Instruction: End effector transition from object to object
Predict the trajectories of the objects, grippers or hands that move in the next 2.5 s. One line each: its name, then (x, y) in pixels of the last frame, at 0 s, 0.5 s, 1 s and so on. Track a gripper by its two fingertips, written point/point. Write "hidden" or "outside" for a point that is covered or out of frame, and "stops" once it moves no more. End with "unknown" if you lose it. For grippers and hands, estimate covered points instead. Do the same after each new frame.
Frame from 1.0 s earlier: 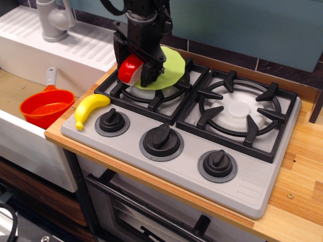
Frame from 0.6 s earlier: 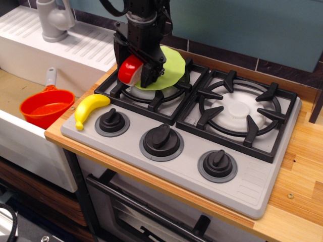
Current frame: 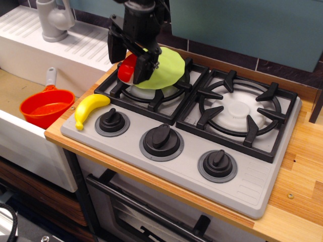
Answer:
yellow toy banana: (89, 107) (89, 107) (89, 107) (89, 107) (88, 106) (83, 106)
black robot gripper: (115, 62)/(139, 82) (105, 39)/(129, 60) (75, 62)/(98, 84) (63, 95)/(85, 118) (64, 104)/(86, 127) (71, 97)/(90, 117)

